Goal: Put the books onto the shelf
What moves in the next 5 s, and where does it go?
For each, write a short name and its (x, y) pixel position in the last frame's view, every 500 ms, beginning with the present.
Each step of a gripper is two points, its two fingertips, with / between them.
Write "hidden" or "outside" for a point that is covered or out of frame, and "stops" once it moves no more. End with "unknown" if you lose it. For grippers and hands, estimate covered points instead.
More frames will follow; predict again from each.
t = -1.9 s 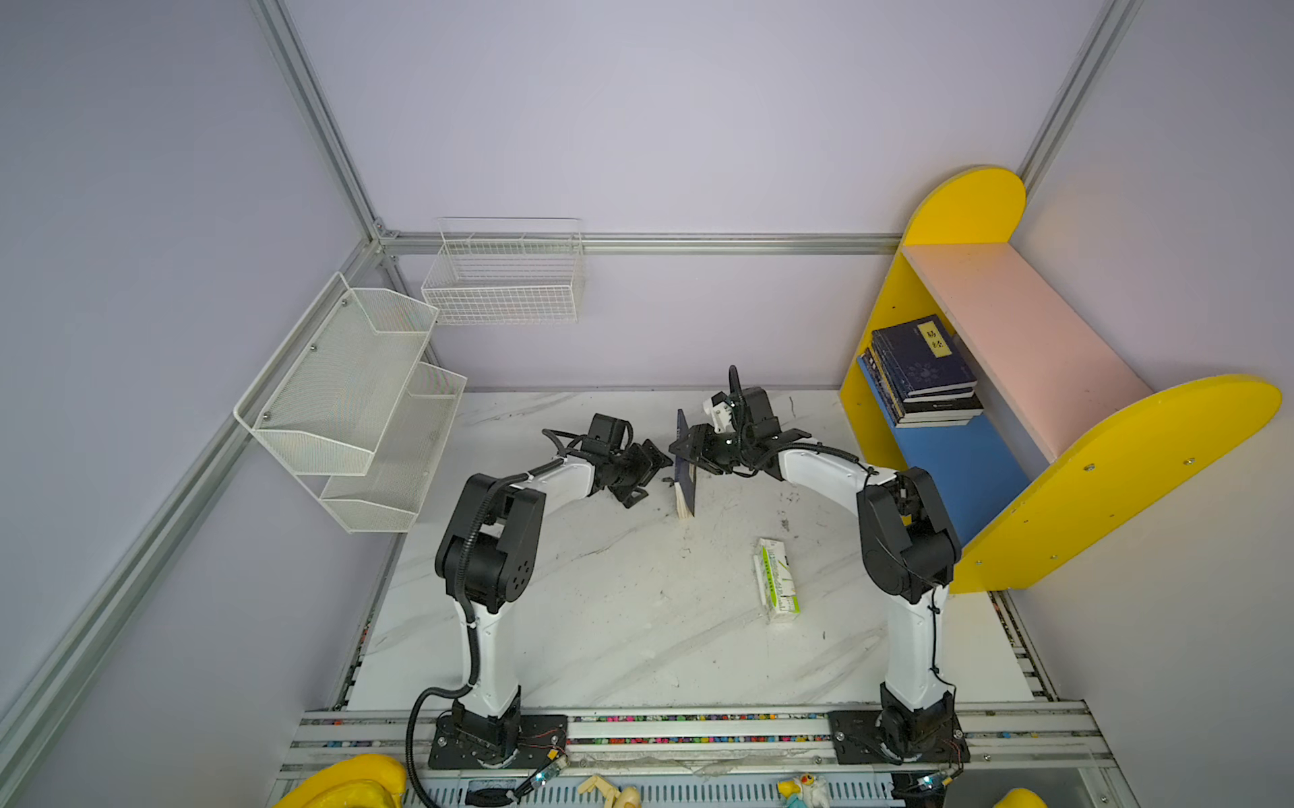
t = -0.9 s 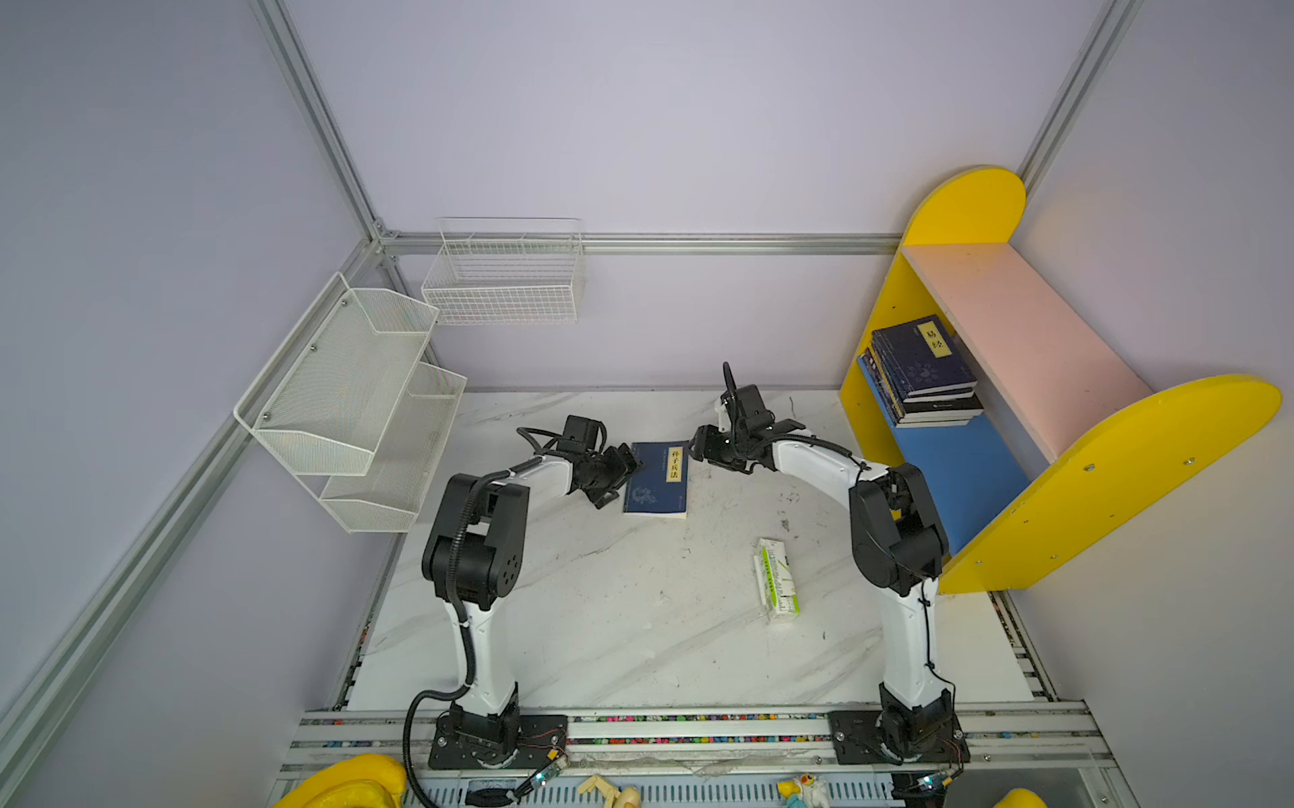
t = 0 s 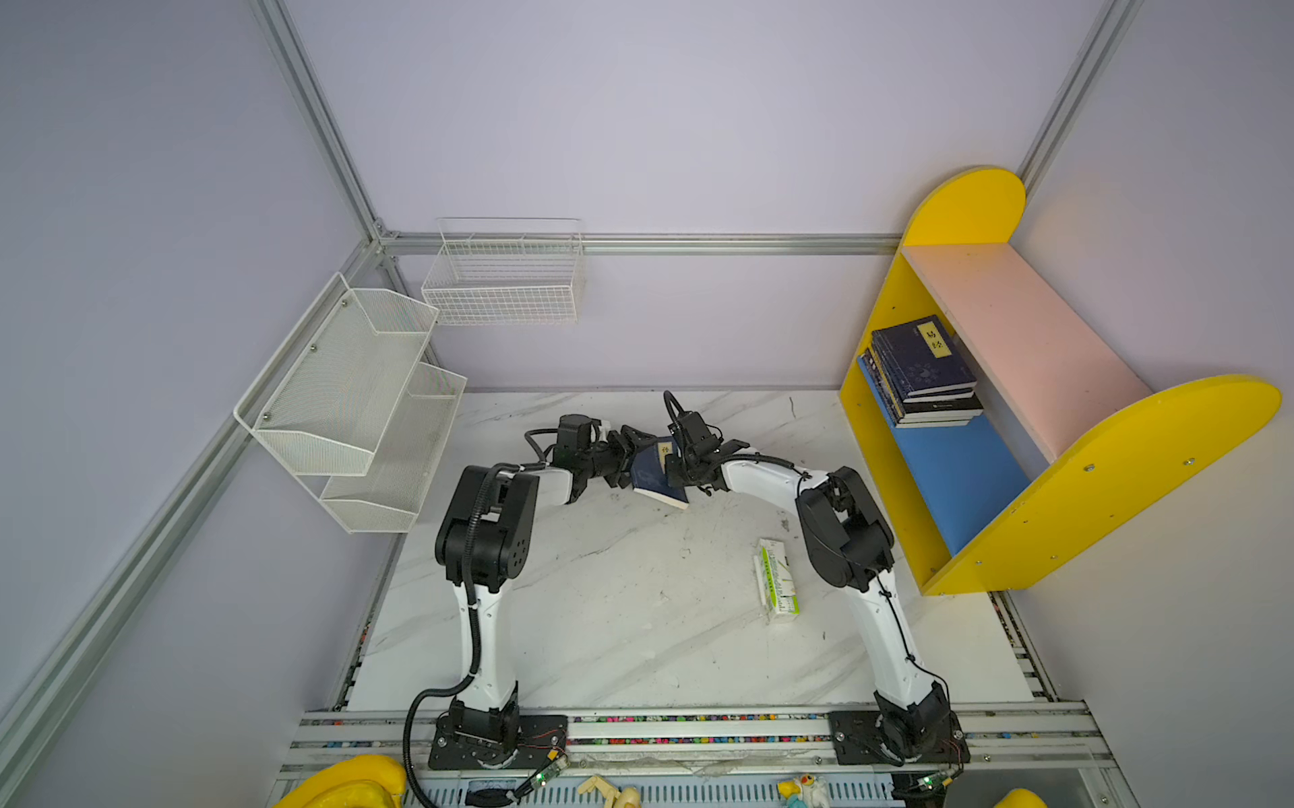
dark blue book with yellow label: (659, 473) (655, 467) (662, 396) (679, 316) (692, 311) (692, 307) (756, 316) (864, 334) (901, 349) (919, 352) (924, 348)
robot's left gripper: (648, 465)/(658, 439) (649, 476)/(651, 472) (658, 389)/(659, 387) (683, 327)/(684, 325) (690, 317)/(690, 314) (694, 315)/(695, 312) (676, 337)/(685, 317) (632, 361)/(646, 338) (631, 367)/(646, 344) (631, 382)/(645, 358) (628, 384)/(642, 360)
robot's right gripper: (672, 474)/(678, 474) (675, 471)/(682, 471) (715, 405)/(730, 422) (712, 370)/(715, 387) (692, 350)/(694, 362) (695, 345)/(695, 348) (756, 356)/(757, 359) (871, 363)/(871, 367) (890, 376)/(891, 380) (902, 377)/(903, 381) (909, 365)/(909, 369)

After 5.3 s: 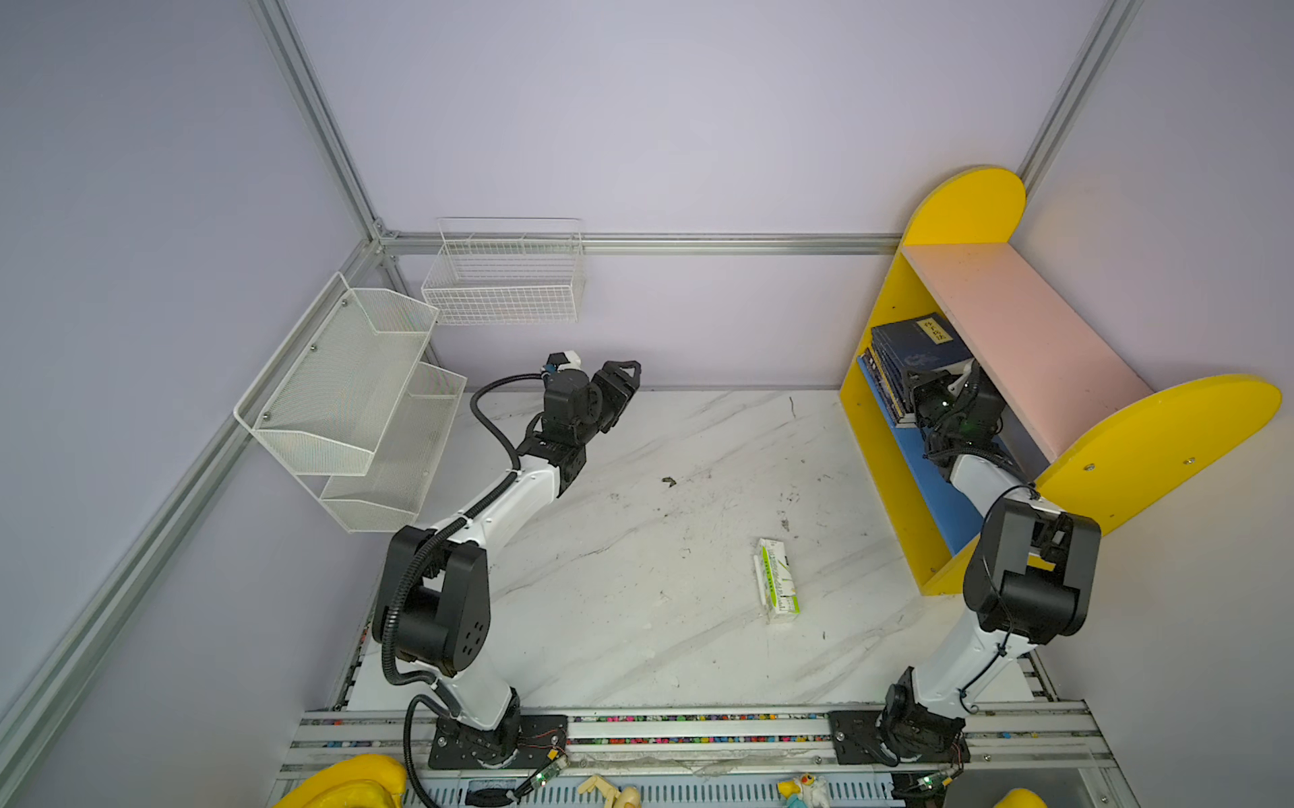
robot's right gripper: (906, 369)/(907, 373) (906, 370)/(907, 374) (910, 368)/(911, 372) (907, 367)/(908, 371) (906, 368)/(906, 372) (907, 366)/(909, 381) (912, 358)/(913, 383) (914, 360)/(916, 386) (910, 361)/(917, 388) (915, 378)/(918, 408) (922, 390)/(923, 422)

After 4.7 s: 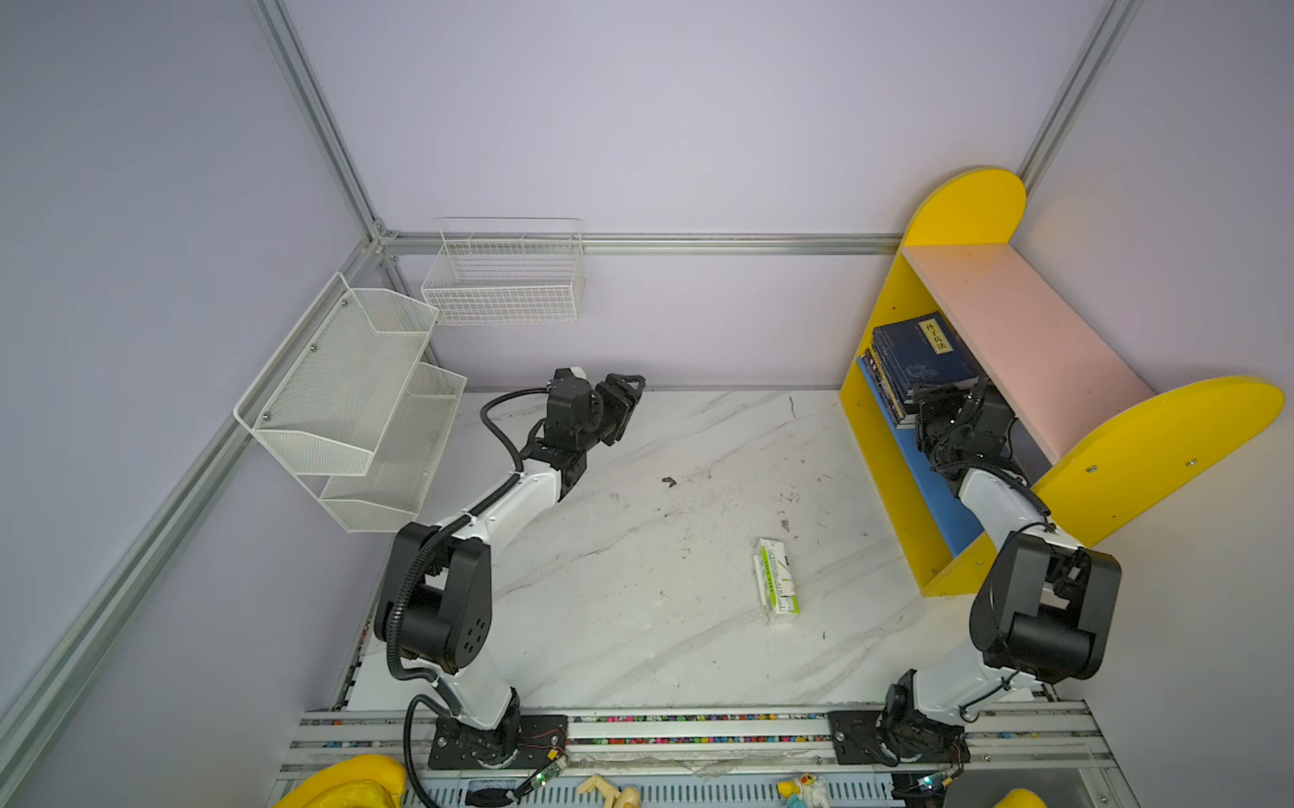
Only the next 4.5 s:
robot's left gripper: (631, 405)/(642, 379) (632, 409)/(646, 379) (633, 422)/(655, 391) (554, 489)/(594, 468) (484, 490)/(536, 476) (467, 507)/(516, 492) (480, 502)/(530, 492) stops
robot's right gripper: (920, 385)/(922, 416) (919, 399)/(920, 430) (864, 414)/(870, 443) (805, 458)/(842, 482) (834, 458)/(880, 476) stops

